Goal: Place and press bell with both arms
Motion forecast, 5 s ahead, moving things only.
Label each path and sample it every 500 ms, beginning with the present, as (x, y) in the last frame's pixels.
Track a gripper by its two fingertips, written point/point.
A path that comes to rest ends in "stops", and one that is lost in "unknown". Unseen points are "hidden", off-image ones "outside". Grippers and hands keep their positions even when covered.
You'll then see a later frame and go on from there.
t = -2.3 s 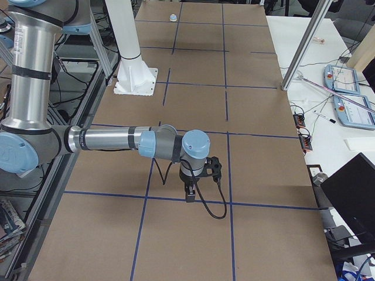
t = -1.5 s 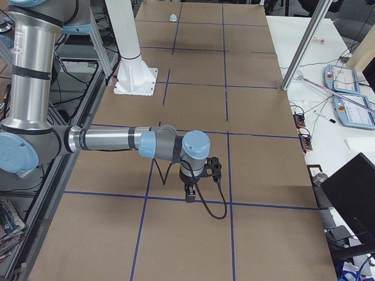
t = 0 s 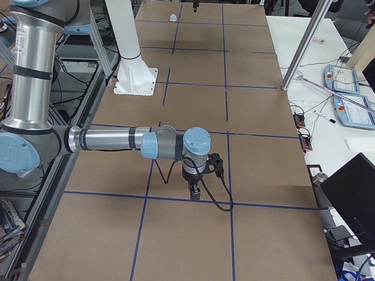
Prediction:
small white-blue bell: (173, 18) (173, 18) (173, 18) (173, 18) (173, 18) (173, 18) (173, 18) (181, 21) (189, 24) (197, 26) (205, 42)
right gripper: (195, 12)/(195, 11) (185, 17)/(185, 15) (177, 20)/(177, 18) (174, 21)/(175, 19) (172, 21)/(174, 19) (171, 20)/(174, 18) (171, 20)/(175, 18) (178, 23)/(182, 21) (187, 26)/(190, 24) (195, 30)/(197, 27) (204, 46)/(205, 42)

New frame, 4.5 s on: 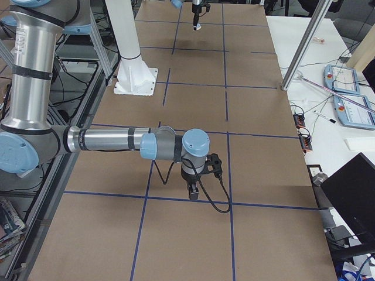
small white-blue bell: (197, 26) (205, 42) (213, 58) (221, 73) (223, 78) (226, 84) (226, 86) (227, 87) hidden hidden hidden
left gripper: (193, 200)/(193, 198) (193, 200)/(193, 198) (193, 200)/(193, 197) (193, 200)/(193, 197) (194, 199)/(194, 196) (195, 198)/(195, 196) (196, 196)/(196, 194) (200, 192)/(200, 189) (211, 161)/(211, 159) (219, 127)/(219, 126) (220, 102)/(220, 100)
right gripper: (195, 30)/(197, 27) (204, 46)/(205, 42) (213, 62)/(213, 58) (221, 77)/(221, 72) (224, 81)/(223, 77) (227, 85)/(225, 82) (228, 78)/(227, 75) (227, 64)/(227, 61) (223, 39)/(223, 37) (218, 15)/(218, 13) outside

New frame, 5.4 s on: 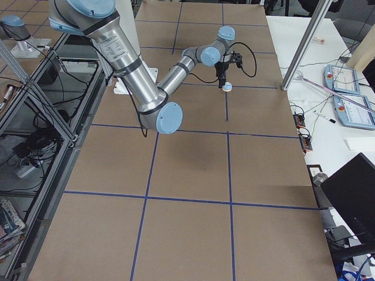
left gripper: (221, 88)/(221, 87) (228, 82)/(228, 81) (230, 80)/(230, 79) (228, 82)/(228, 81) (228, 83)/(228, 82) (231, 82)/(231, 81) (234, 80)/(234, 79) (236, 87)/(236, 85) (237, 110)/(237, 108) (227, 144)/(227, 142) (215, 166)/(215, 164)

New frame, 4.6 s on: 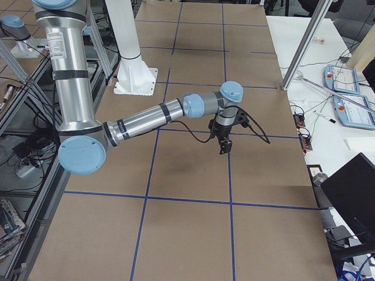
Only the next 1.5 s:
left gripper: (224, 155)/(224, 152) (211, 171)/(211, 169) (198, 187)/(198, 185) (186, 202)/(186, 200)

